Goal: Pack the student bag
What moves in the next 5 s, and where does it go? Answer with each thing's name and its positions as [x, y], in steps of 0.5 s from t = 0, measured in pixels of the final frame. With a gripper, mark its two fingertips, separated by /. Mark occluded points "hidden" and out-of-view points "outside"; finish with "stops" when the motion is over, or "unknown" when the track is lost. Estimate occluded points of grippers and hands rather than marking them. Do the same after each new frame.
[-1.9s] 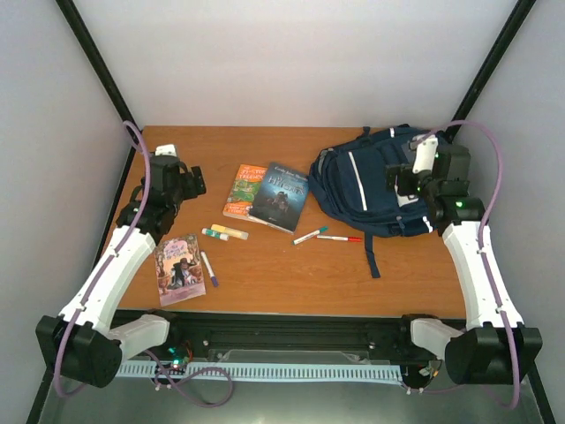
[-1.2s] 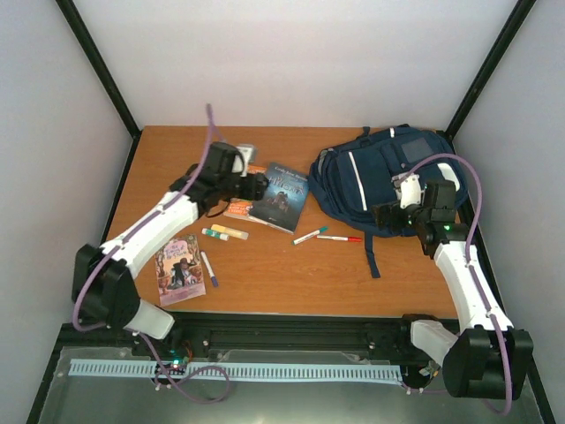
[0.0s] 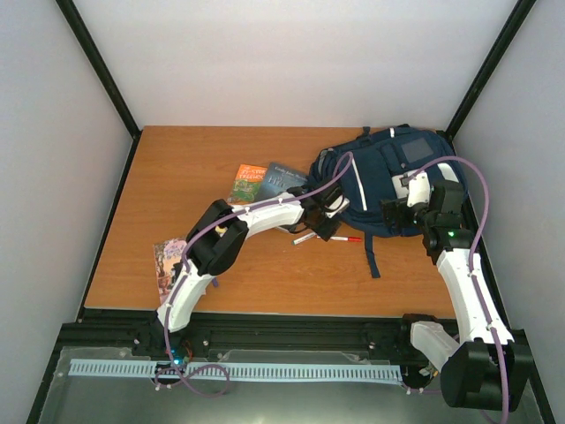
green-capped white marker: [310, 235] [310, 235] [306, 237] [287, 247] [266, 255] [245, 262] [245, 262] [245, 262] [245, 262] [235, 261] [234, 261]
red-capped white marker: [339, 238] [339, 238] [339, 238] [339, 238] [339, 238] [339, 238] [338, 240] [336, 241] [284, 260] [247, 268] [242, 268]
robot's left gripper: [322, 224]/[334, 234] [318, 224]/[327, 231] [313, 230]/[317, 234] [283, 247]/[286, 249] [239, 258]/[254, 263] [305, 218]/[320, 229] [325, 231]/[337, 242] [332, 243]/[335, 246] [280, 264]/[282, 265] [242, 270]/[247, 271] [230, 258]/[254, 262]
robot's right gripper: [381, 202]/[414, 194] [381, 202]/[414, 194] [381, 203]/[414, 195] [380, 203]/[413, 195] [379, 204]/[411, 195] [379, 204]/[412, 195] [380, 204]/[412, 195] [380, 204]/[413, 196] [379, 204]/[411, 196] [367, 219]/[386, 207] [346, 216]/[359, 203]

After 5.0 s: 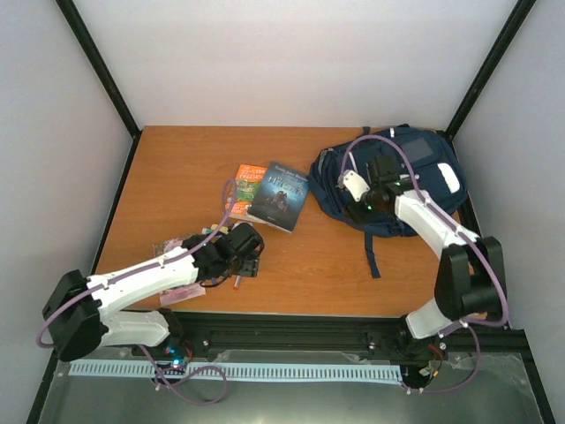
navy backpack: [387, 182] [387, 182] [390, 186] [398, 212] [401, 225] [401, 225] [397, 223] [383, 212] [379, 208] stops
dark blue Wuthering Heights book: [279, 197] [279, 197] [279, 199] [274, 215] [271, 223] stops
robot's left gripper: [231, 257]/[255, 261] [244, 249]/[268, 252] [252, 244]/[276, 247] [261, 245]/[285, 249] [312, 219]/[335, 224] [316, 223]/[340, 227] [318, 235]/[339, 238] [328, 248]/[346, 254] [314, 232]/[339, 242] [237, 215]/[268, 215] [222, 227]/[244, 217]
robot's right gripper: [344, 215]/[357, 201] [330, 203]/[343, 190] [342, 208]/[344, 206] [384, 269]/[384, 267] [388, 273]/[394, 252] [442, 237]/[473, 233] [439, 246]/[465, 246] [419, 211]/[443, 209] [426, 190]/[454, 189] [335, 225]/[352, 211] [308, 247]/[321, 234]

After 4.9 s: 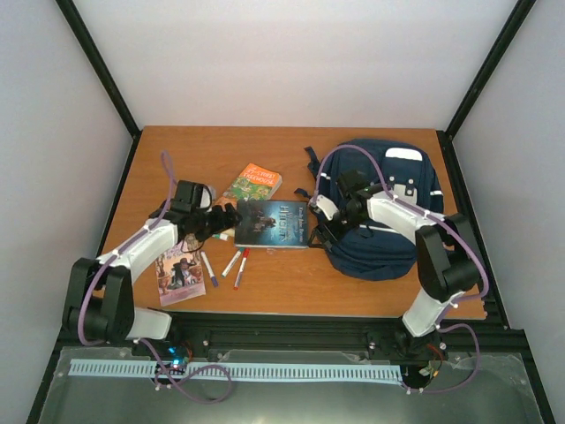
dark blue Wuthering Heights book: [271, 223] [271, 223] [277, 223] [280, 220] [282, 219] [274, 189] [270, 160] [277, 147] [283, 136] [287, 127] [290, 126]
robot's left gripper: [219, 229]/[242, 218] [232, 227]/[251, 218] [247, 225]/[258, 219] [253, 218]/[260, 213] [258, 218]/[261, 216] [251, 189]/[254, 186] [249, 165]/[252, 162] [248, 152]/[250, 149] [265, 153]/[267, 150] [270, 148]/[270, 145] [274, 150]/[274, 146]
robot's right gripper: [308, 245]/[321, 232] [307, 248]/[319, 236] [306, 248]/[318, 236] [306, 248]/[318, 237] [306, 248]/[318, 236] [312, 224]/[328, 205] [317, 190]/[337, 178] [306, 169]/[319, 173] [296, 151]/[309, 159] [305, 131]/[313, 139] [310, 130]/[316, 137]

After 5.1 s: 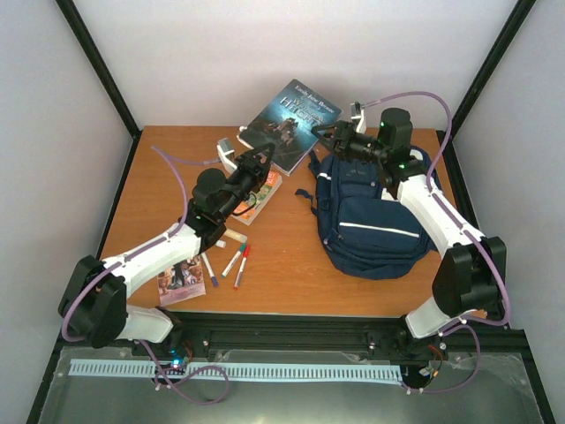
dark blue Wuthering Heights book: [290, 126] [301, 137] [325, 166] [320, 226] [319, 223] [323, 222] [326, 217] [327, 210] [334, 203] [345, 196] [396, 194]
robot's left gripper: [275, 151]/[275, 147] [287, 171]/[292, 154] [267, 197]/[289, 187] [278, 224]/[297, 226] [293, 230]/[301, 235] [300, 228]/[302, 229] [305, 225]/[306, 225] [305, 215]/[307, 215] [312, 212]/[313, 212] [313, 197]/[321, 197] [309, 198]/[323, 196]
robot's right gripper: [311, 131]/[315, 137] [316, 132]/[317, 134] [345, 156]/[348, 156] [342, 223]/[344, 221] [344, 218]/[344, 216] [347, 214]/[347, 212] [348, 218]/[347, 211] [356, 213]/[355, 209] [355, 217]/[354, 214] [366, 205]/[365, 205] [414, 204]/[414, 205]

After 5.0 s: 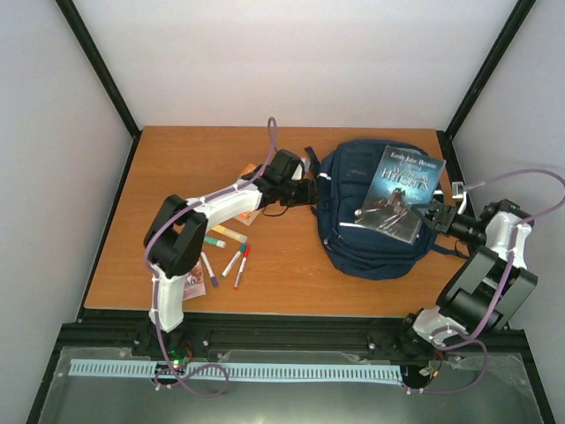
navy backpack: [379, 208] [379, 208] [360, 208] [352, 207] [349, 205] [349, 205] [349, 205] [348, 202] [347, 200] [349, 197] [349, 193]
dark blue Wuthering Heights book: [400, 194] [401, 202] [402, 203] [420, 200] [443, 197] [453, 207] [452, 216] [447, 221] [444, 222] [442, 218] [443, 205]
robot's left gripper: [309, 199]/[323, 197] [317, 194]/[326, 193] [308, 193]/[309, 193] [280, 191]/[293, 190] [323, 201]/[335, 208] [359, 248]/[366, 258] [358, 252]/[365, 261] [361, 246]/[366, 251] [362, 243]/[363, 243] [371, 217]/[371, 218] [373, 187]/[373, 187]
robot's right gripper: [413, 207]/[414, 208] [411, 216]/[414, 216] [412, 215]/[415, 216] [413, 214]/[416, 215] [446, 206]/[450, 207] [464, 220]/[468, 221] [461, 224]/[466, 225] [455, 230]/[459, 231] [454, 230]/[458, 232] [450, 230]/[454, 231] [462, 213]/[465, 216]

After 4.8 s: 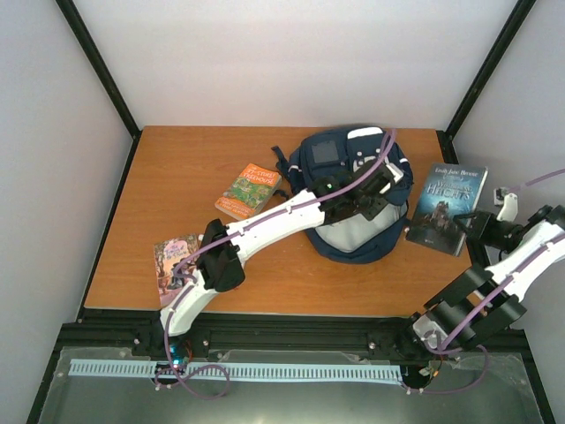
navy backpack: [350, 193] [347, 189] [341, 179] [340, 179] [341, 185] [341, 191] [341, 193] stops
dark blue Wuthering Heights book: [447, 208] [434, 200] [409, 200] [372, 218] [359, 217] [352, 209] [352, 208] [349, 211] [346, 213] [346, 212] [345, 204]
robot's left gripper: [374, 192]/[375, 192] [370, 184]/[371, 184] [361, 161]/[362, 161] [362, 154]/[362, 154] [358, 159]/[358, 160] [356, 168]/[357, 168] [355, 173]/[356, 174] [349, 177]/[350, 178] stops
robot's right gripper: [456, 218]/[460, 220] [444, 206]/[447, 209] [426, 206]/[427, 210] [381, 226]/[383, 229] [374, 222]/[376, 225] [365, 213]/[366, 217] [365, 208]/[373, 216] [374, 226]/[388, 221] [369, 258]/[375, 244] [362, 253]/[367, 237] [356, 249]/[359, 234]

